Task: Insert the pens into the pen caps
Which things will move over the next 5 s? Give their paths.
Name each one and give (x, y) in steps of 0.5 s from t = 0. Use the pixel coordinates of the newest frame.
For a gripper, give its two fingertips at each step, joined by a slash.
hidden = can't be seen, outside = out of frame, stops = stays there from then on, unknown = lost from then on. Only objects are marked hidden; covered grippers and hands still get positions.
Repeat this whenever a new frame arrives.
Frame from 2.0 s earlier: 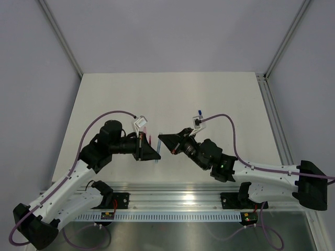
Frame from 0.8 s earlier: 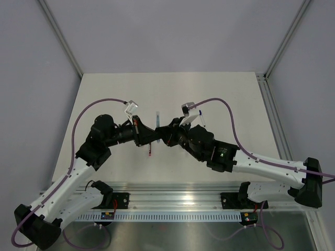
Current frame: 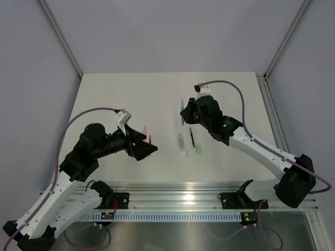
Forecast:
light blue pen: (182, 112) (198, 116) (196, 118) (197, 121) (197, 121) (197, 121) (197, 121) (197, 121) hidden hidden hidden
dark blue pen: (192, 137) (192, 137) (192, 137) (192, 137) (192, 137) (192, 137) hidden hidden hidden (192, 137) (186, 134)
robot's left gripper: (147, 137)/(157, 147) (133, 138)/(148, 147) (132, 137)/(147, 146) (133, 137)/(148, 146) (133, 137)/(148, 145) (132, 136)/(147, 144) (131, 136)/(147, 143) (131, 136)/(147, 143) (131, 136)/(147, 144) stops
robot's right gripper: (183, 113)/(183, 113) (197, 117)/(198, 117) (197, 119)/(197, 119) (197, 122)/(198, 122) (196, 120)/(200, 120) (191, 115)/(195, 115) (187, 150)/(190, 150) (187, 148)/(189, 147) (192, 133)/(195, 133) (190, 132)/(192, 132) (189, 127)/(190, 127)

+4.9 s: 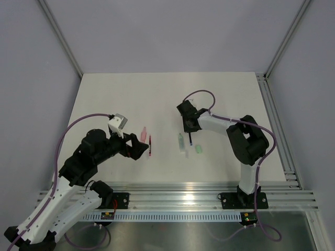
dark blue pen: (189, 135) (171, 132) (166, 138) (161, 142) (161, 142) (151, 138) (141, 134) (137, 132) stops
robot's left gripper: (133, 137)/(148, 145) (144, 138)/(156, 147) (155, 141)/(161, 147) (163, 147)/(166, 150) (163, 148)/(164, 149) (149, 139)/(150, 139) (140, 137)/(141, 137) stops
robot's right gripper: (190, 130)/(190, 130) (171, 124)/(171, 124) (166, 130)/(166, 130) (161, 135)/(161, 135) (161, 134)/(162, 134) (172, 139)/(174, 138) (187, 151)/(188, 150) (185, 151)/(187, 151) (185, 152)/(187, 152) (190, 155)/(192, 154) (191, 158)/(193, 158)

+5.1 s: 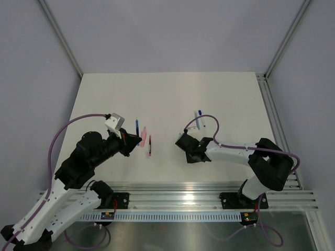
dark blue pen: (137, 132) (137, 132) (137, 132) (137, 132) (137, 132) (137, 132) (137, 132) (138, 132) (154, 127) (163, 128) (164, 129)
clear pen cap: hidden hidden hidden hidden hidden hidden hidden hidden (180, 125) (175, 111) (170, 105)
robot's left gripper: (140, 137)/(141, 138) (140, 137)/(141, 138) (140, 137)/(141, 138) (140, 137)/(141, 138) (140, 137)/(141, 138) (140, 137)/(141, 138) (140, 137)/(141, 138) (141, 138)/(142, 138) (158, 134)/(158, 135) (167, 134)/(167, 135) (167, 135)/(167, 136)
robot's right gripper: (191, 159)/(194, 158) (190, 158)/(193, 158) (191, 158)/(195, 157) (191, 158)/(195, 158) (192, 158)/(194, 158) (192, 159)/(194, 159) (191, 158)/(192, 158) (189, 149)/(189, 149) (181, 122)/(181, 122) (178, 106)/(178, 106) (172, 101)/(172, 101)

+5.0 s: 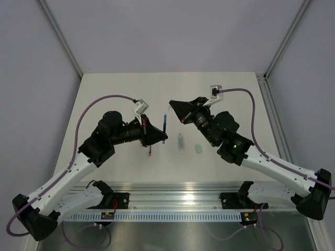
dark blue pen: (164, 129) (164, 129) (165, 129) (165, 129) (165, 129) (165, 129) (166, 132) (165, 138) (162, 148) (157, 158) (154, 159)
clear pen cap: (170, 105) (168, 105) (164, 109) (165, 108) (166, 105) (166, 109) (168, 114) (168, 122) (165, 133) (161, 142) (158, 143)
robot's left gripper: (167, 135)/(167, 136) (167, 136)/(167, 136) (167, 136)/(168, 136) (168, 136)/(168, 136) (168, 136)/(168, 136) (168, 137)/(168, 137) (168, 138)/(168, 139) (167, 143)/(167, 144) (163, 154)/(163, 155) (158, 163)/(158, 163) (155, 165)/(155, 165)
robot's right gripper: (172, 101)/(172, 101) (170, 101)/(170, 101) (165, 105)/(165, 105) (167, 102)/(167, 102) (168, 100)/(169, 100) (168, 106)/(168, 106) (170, 111)/(170, 111) (168, 118)/(168, 118) (166, 132)/(166, 132) (161, 142)/(162, 142) (158, 147)/(158, 147)

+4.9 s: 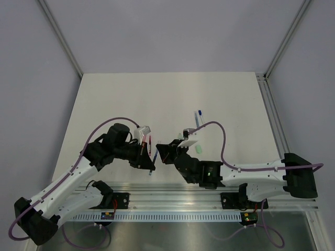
dark blue pen: (154, 162) (155, 141) (155, 126) (156, 123) (158, 125) (158, 125) (159, 133) (158, 141) (158, 136) (159, 131) (179, 114)
clear pen cap: (158, 146) (155, 126) (152, 110) (154, 108) (155, 109) (155, 110) (159, 117) (159, 125) (157, 120) (158, 114) (179, 99)
robot's left gripper: (155, 166)/(155, 166) (157, 147)/(157, 147) (158, 128)/(159, 129) (160, 129)/(161, 129) (162, 131)/(162, 131) (162, 131)/(162, 131) (161, 138)/(162, 138) (160, 147)/(160, 147) (161, 140)/(161, 141) (161, 136)/(161, 137) (150, 123)/(162, 130)
robot's right gripper: (158, 147)/(158, 147) (154, 166)/(154, 166) (157, 178)/(157, 178) (168, 113)/(176, 111) (153, 107)/(159, 105) (154, 107)/(155, 106) (159, 116)/(159, 116) (160, 125)/(160, 125) (155, 123)/(157, 123) (157, 123)/(157, 123) (179, 108)/(179, 108)

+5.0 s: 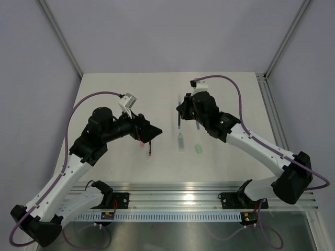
dark blue pen: (180, 114) (188, 124) (189, 124) (189, 124) (191, 124) (191, 124) (191, 124) (191, 124) (191, 124) (191, 124) hidden
clear pen cap: (180, 99) hidden hidden hidden (190, 115) (190, 115) (190, 115) (190, 115) (190, 115) (190, 115) hidden
red pen: (150, 145) (150, 145) (150, 145) (150, 145) (150, 145) (150, 145) (150, 145) (152, 145) (155, 144) (163, 140) (168, 123)
robot's left gripper: (150, 123)/(162, 130) (146, 122)/(159, 129) (146, 122)/(159, 128) (146, 123)/(159, 128) (144, 121)/(158, 127) (117, 113)/(132, 121) (111, 113)/(127, 119) (112, 112)/(128, 117) (116, 111)/(132, 116) (125, 111)/(140, 115) (147, 117)/(154, 119)
robot's right gripper: (179, 108)/(179, 108) (188, 120)/(188, 120) (189, 120)/(189, 120) (189, 119)/(193, 119) (184, 112)/(189, 112) (155, 133)/(160, 132) (150, 143)/(155, 142) (151, 143)/(155, 142) (155, 142)/(157, 142) (166, 140)/(166, 140) (168, 118)/(168, 118)

